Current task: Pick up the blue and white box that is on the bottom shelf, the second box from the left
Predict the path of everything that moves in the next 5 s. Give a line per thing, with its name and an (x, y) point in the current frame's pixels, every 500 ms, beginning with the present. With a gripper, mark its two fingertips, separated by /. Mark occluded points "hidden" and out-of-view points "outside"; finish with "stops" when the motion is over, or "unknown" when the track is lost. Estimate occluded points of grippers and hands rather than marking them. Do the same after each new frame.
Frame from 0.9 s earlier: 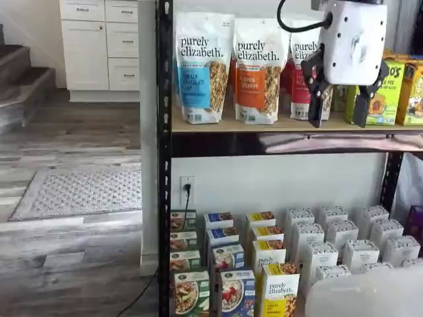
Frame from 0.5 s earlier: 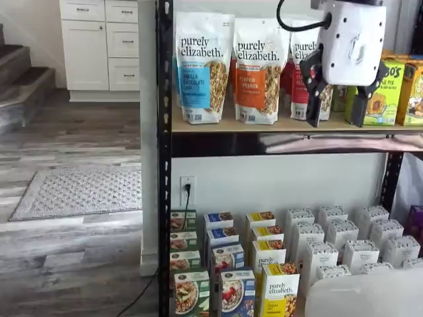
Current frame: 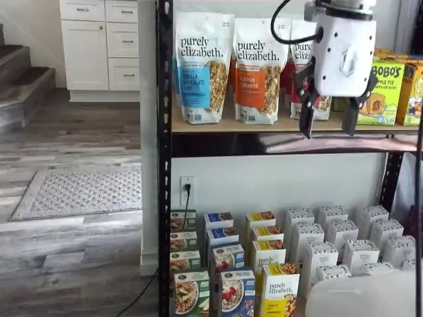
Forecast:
robot gripper: (307, 138)/(351, 135) (296, 157)/(338, 156) (285, 179)/(325, 178) (275, 203)/(313, 202) (265, 227)/(301, 225) (254, 250)/(290, 248) (245, 260)/(279, 257) (242, 263)/(274, 261) (244, 266)/(275, 264) (241, 274)/(271, 271) (235, 280)/(264, 276)

